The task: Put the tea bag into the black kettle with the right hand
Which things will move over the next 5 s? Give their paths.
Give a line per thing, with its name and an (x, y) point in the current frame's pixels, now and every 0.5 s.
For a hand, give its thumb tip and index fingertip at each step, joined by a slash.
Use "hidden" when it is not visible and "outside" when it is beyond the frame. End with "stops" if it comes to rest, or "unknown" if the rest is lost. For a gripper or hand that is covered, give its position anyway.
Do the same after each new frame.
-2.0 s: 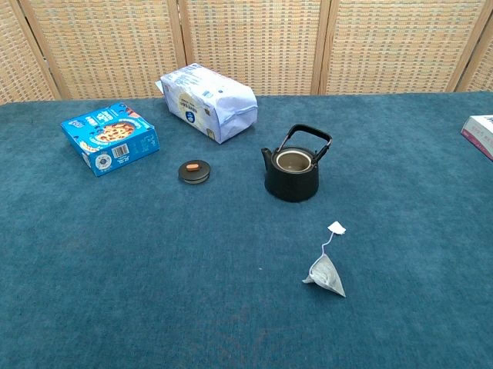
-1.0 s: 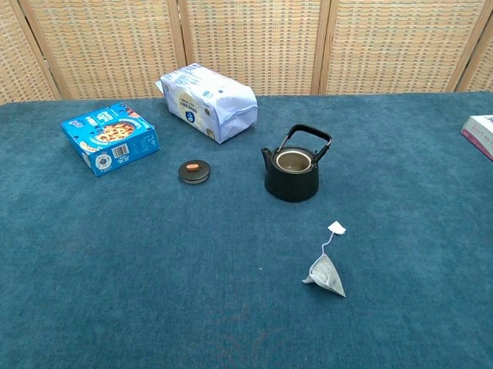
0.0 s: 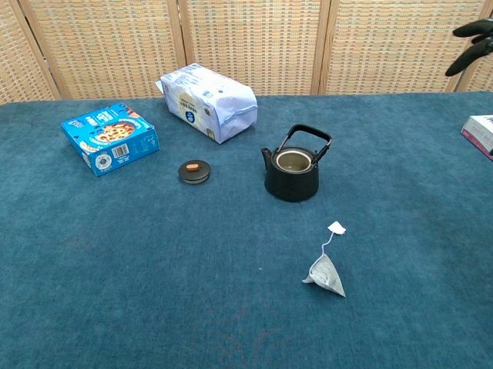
right robot hand: (491, 131)/(448, 75) (428, 155)/(396, 104) (403, 183)/(376, 141) (382, 201)/(356, 162) (390, 212)/(367, 174) (387, 217)/(365, 180) (373, 217)/(352, 183) (362, 224)/(343, 193) (354, 234)/(335, 205) (351, 234)/(335, 209) (349, 229)/(338, 210)

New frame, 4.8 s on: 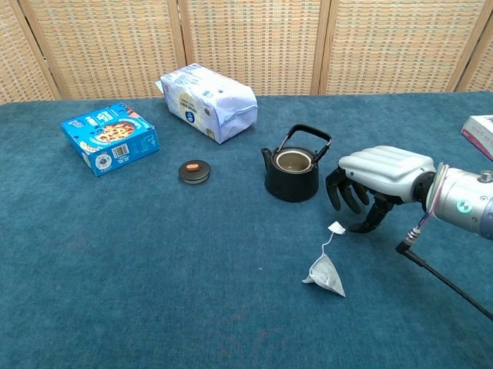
white tea bag: (326, 274) (326, 274) (326, 274) (326, 274) (326, 274) (326, 274) (326, 274) (326, 274) (325, 274) (333, 270) (328, 240)
right robot hand: (350, 228)/(338, 209) (346, 231)/(337, 213) (343, 234)/(336, 218) (342, 234)/(339, 224) (340, 231)/(339, 223) (339, 229)/(339, 222) (336, 228)/(337, 222) (333, 225)/(335, 219) (337, 215)/(338, 209) (344, 189)/(345, 182) (342, 143)/(343, 135)

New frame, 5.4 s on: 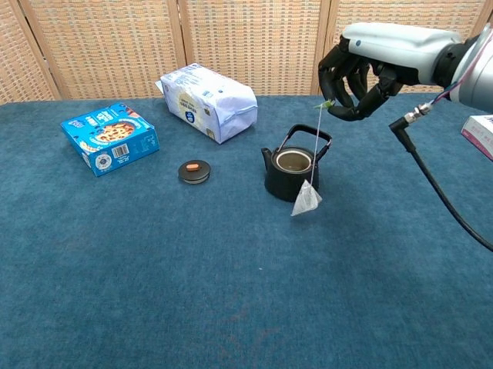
white tea bag: (307, 199) (302, 177) (306, 155) (304, 156) (304, 156) (304, 156) (302, 154) (301, 154) stops
right robot hand: (329, 110)/(330, 101) (320, 82)/(323, 74) (318, 63)/(321, 54) (320, 67)/(322, 58) (321, 71)/(322, 62) (317, 68)/(319, 60) (315, 66)/(318, 59) (321, 88)/(323, 80) (330, 125)/(332, 118) (324, 151)/(316, 135) (311, 161)/(291, 134)

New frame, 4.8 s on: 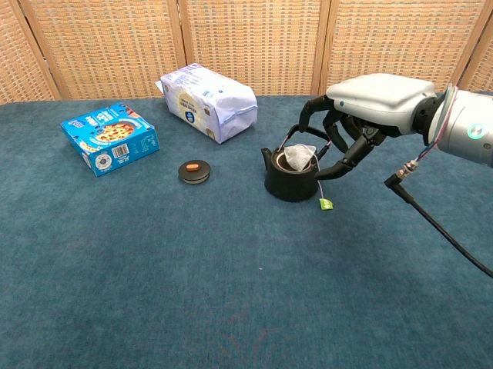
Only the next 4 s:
white tea bag: (299, 156) (299, 156) (299, 156) (298, 158) (299, 161) (303, 165) stops
right robot hand: (317, 177)/(301, 130) (303, 136)/(277, 139) (311, 137)/(284, 146) (323, 145)/(299, 156) (327, 149)/(305, 159) (321, 147)/(298, 158) (327, 115)/(299, 123) (367, 79)/(344, 70) (407, 67)/(397, 38)

